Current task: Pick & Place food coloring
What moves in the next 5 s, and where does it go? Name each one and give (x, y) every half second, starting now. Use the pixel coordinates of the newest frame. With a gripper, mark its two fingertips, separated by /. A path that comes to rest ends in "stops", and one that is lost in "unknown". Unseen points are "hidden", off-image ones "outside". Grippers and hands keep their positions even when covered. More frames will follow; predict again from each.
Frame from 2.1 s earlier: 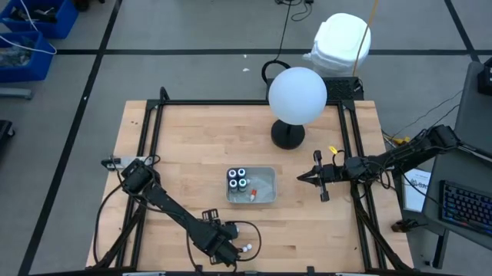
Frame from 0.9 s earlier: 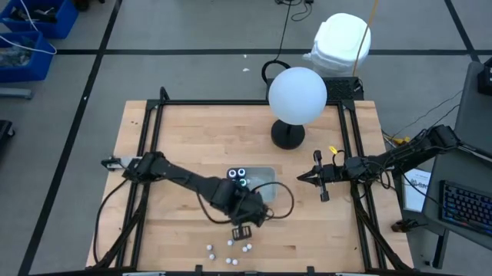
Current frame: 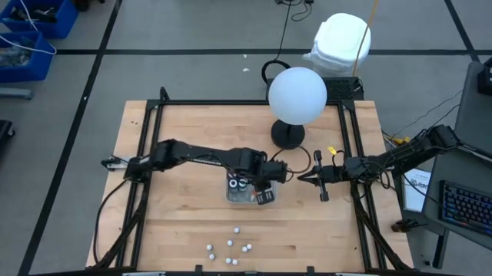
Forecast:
robot's left gripper: (265, 180)/(266, 183) (262, 182)/(263, 185) (261, 179)/(262, 182) (262, 176)/(264, 184) (253, 174)/(256, 184) (230, 222)/(230, 230) (235, 229)/(237, 241) (236, 220)/(237, 235) (235, 221)/(236, 235) (236, 224)/(236, 232) (233, 227)/(233, 230)

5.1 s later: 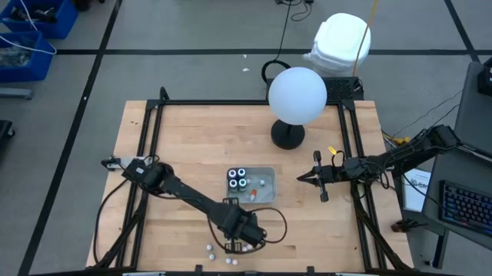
robot's left gripper: (232, 224)/(232, 227) (237, 198)/(238, 202) (261, 176)/(262, 180) (260, 178)/(261, 181) (256, 177)/(257, 180) (255, 178)/(255, 181) (254, 177)/(255, 181) (251, 175)/(254, 186) (228, 211)/(230, 225) (232, 234)/(236, 248) (230, 236)/(233, 248)

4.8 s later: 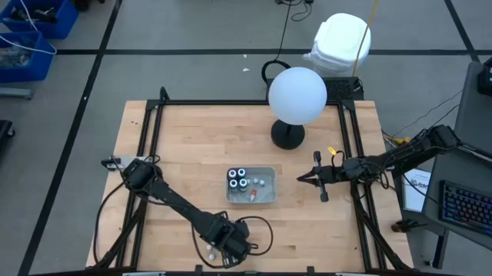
robot's left gripper: (231, 236)/(234, 248) (229, 235)/(232, 247) (229, 234)/(232, 247) (230, 238)/(231, 244) (231, 241)/(231, 244) (257, 209)/(257, 213) (257, 183)/(258, 187) (258, 186)/(259, 189) (257, 186)/(257, 189) (260, 184)/(262, 194) (259, 208)/(259, 216)

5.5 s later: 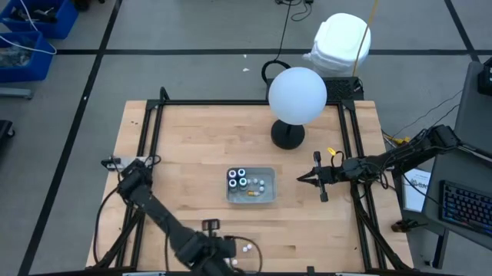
robot's left gripper: (222, 248)/(222, 250) (212, 235)/(212, 242) (211, 236)/(210, 249) (211, 242)/(209, 254) (212, 241)/(210, 252) (211, 244)/(210, 252) (211, 246)/(210, 250) (208, 243)/(208, 243) (213, 226)/(213, 226) (218, 213)/(218, 213) (223, 199)/(223, 200)

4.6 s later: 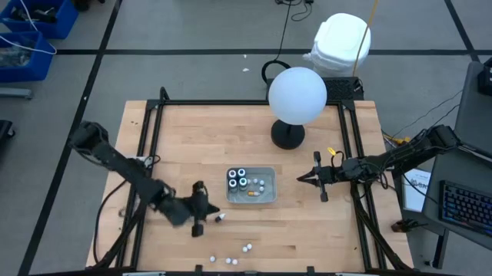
robot's left gripper: (222, 210)/(222, 210) (222, 200)/(222, 200) (223, 198)/(223, 198) (221, 189)/(221, 191) stops
robot's right gripper: (297, 179)/(297, 179) (297, 178)/(297, 178) (288, 190)/(288, 190) (260, 229)/(260, 229) (246, 240)/(246, 239) (251, 253)/(247, 243) (249, 253)/(245, 244) stops

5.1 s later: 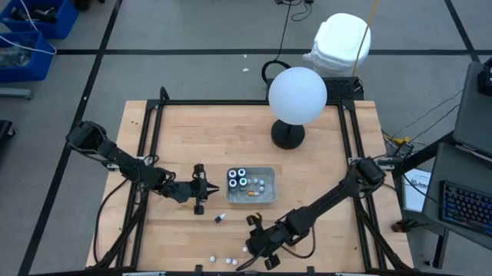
robot's right gripper: (249, 248)/(248, 245) (249, 198)/(249, 195) (249, 191)/(249, 188) (251, 185)/(251, 182) (251, 187)/(251, 184) (251, 188)/(251, 185) (253, 188)/(253, 185) (251, 189)/(251, 183) (251, 193)/(251, 186) (248, 224)/(248, 222) (242, 241)/(242, 241)

